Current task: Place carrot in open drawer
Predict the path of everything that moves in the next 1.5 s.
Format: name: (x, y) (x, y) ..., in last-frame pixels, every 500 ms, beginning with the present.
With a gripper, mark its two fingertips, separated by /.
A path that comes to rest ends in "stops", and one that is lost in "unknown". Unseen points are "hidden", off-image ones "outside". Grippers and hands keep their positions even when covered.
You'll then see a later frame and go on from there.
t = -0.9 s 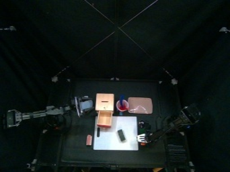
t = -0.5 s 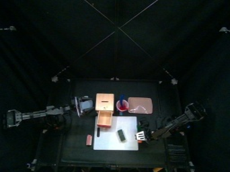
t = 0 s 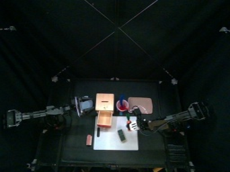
toy carrot: (129, 122) (116, 116) (108, 116) (104, 116)
right gripper: (127, 126)/(132, 127) (115, 121)/(120, 119) (107, 120)/(112, 118) (103, 119)/(108, 117)

